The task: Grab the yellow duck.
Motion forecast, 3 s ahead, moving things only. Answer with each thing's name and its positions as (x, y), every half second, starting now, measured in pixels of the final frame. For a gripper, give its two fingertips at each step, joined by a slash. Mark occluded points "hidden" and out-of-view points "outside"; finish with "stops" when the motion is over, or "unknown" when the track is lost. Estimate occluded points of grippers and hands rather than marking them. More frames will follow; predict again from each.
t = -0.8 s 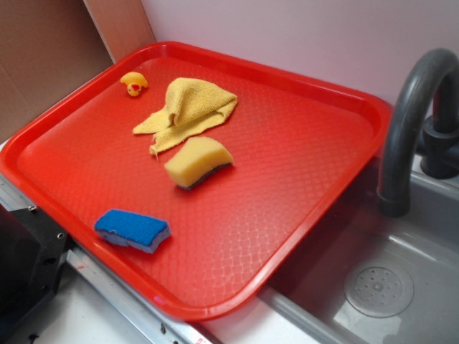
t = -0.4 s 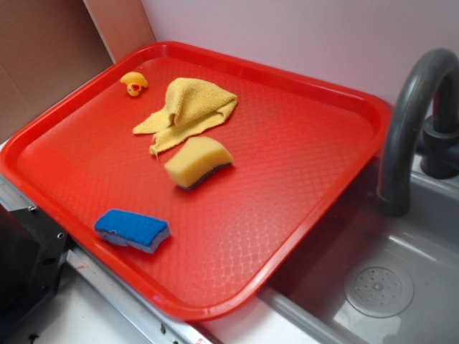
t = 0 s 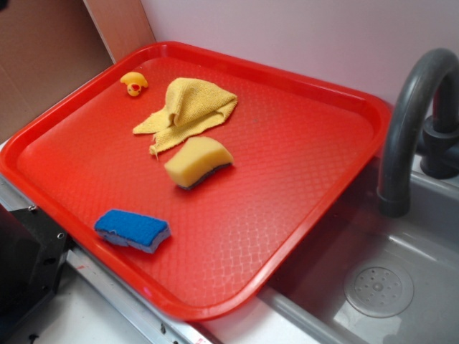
yellow rubber duck: (134, 83) (134, 83) (134, 83) (136, 83) (138, 82) (141, 82) (113, 50)
robot's right gripper: outside outside/(45, 11) (43, 43)/(94, 33) (96, 77)/(140, 70) (123, 81)/(164, 75) (133, 89)/(161, 86) (109, 57)/(139, 52)

